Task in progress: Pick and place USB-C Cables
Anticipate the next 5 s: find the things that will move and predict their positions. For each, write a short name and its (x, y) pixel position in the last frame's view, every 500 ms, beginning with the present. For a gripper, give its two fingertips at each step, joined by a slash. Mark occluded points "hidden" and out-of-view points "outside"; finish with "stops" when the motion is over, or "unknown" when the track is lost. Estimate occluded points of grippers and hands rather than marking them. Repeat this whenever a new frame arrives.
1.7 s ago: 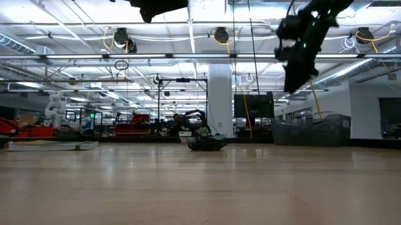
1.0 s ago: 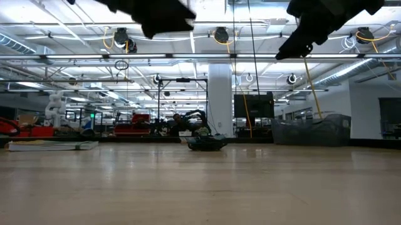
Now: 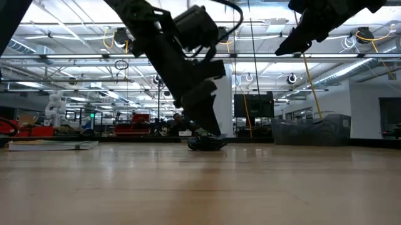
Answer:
coiled black USB-C cable: (207, 143) (203, 143) (207, 139) (217, 127) (240, 81) (244, 27) (254, 13) (260, 16) (261, 16) (262, 19) (264, 19)
robot's left gripper: (214, 131)/(219, 134) (209, 146)/(212, 150) (209, 146)/(210, 148) (220, 135)/(220, 137) (243, 84)/(243, 83) (239, 22)/(238, 18) (253, 1)/outside (260, 8)/(257, 3) (260, 7)/(257, 1) (261, 5)/outside (254, 4)/outside
robot's right gripper: (280, 47)/(277, 53) (282, 48)/(278, 54) (282, 48)/(278, 54) (282, 48)/(278, 54) (282, 48)/(278, 54) (286, 36)/(279, 43) (284, 11)/(272, 17) (283, 9)/(267, 7) (268, 14)/(257, 7) (265, 11)/(260, 8) (262, 5)/(260, 4)

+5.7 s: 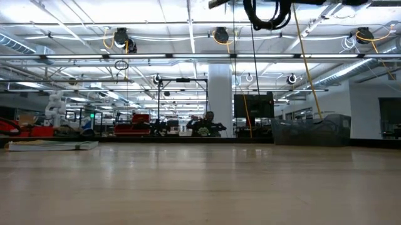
coiled black USB-C cable: (266, 11) (276, 1) hidden hidden (288, 13) (298, 72) (307, 102) (311, 117) (316, 131) stops
robot's left gripper: outside (183, 10)/(184, 5) outside outside outside outside outside outside outside outside outside
robot's right gripper: outside outside outside outside (286, 8)/(286, 8) (297, 74)/(297, 73) (305, 97)/(305, 97) (307, 111)/(308, 110) (305, 116)/(307, 113) (283, 77)/(285, 78) (274, 34)/(273, 37)

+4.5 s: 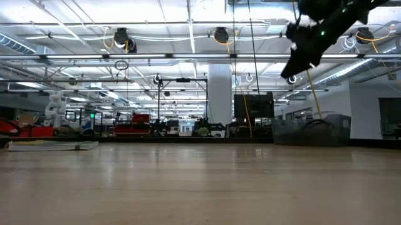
robot's left gripper: outside outside outside (144, 35)/(147, 29) (134, 39)/(134, 38) (132, 54)/(132, 54) (128, 60)/(128, 60) (116, 59)/(116, 59) (107, 52)/(107, 52) (94, 44)/(94, 44) (95, 43)/(95, 43)
robot's right gripper: (283, 77)/(285, 78) (274, 34)/(273, 37) (275, 34)/(275, 34) (282, 49)/(282, 49) (289, 59)/(289, 59) (294, 70)/(294, 70) (296, 72)/(296, 72) (297, 67)/(297, 67) (301, 62)/(301, 62) (307, 53)/(307, 53) (310, 52)/(310, 52)

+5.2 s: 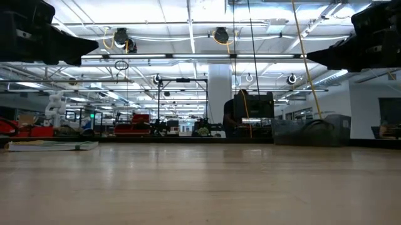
robot's left gripper: (97, 45)/(97, 45) (100, 46)/(99, 46) (97, 51)/(96, 51) (91, 46)/(91, 46) (90, 50)/(89, 50) stops

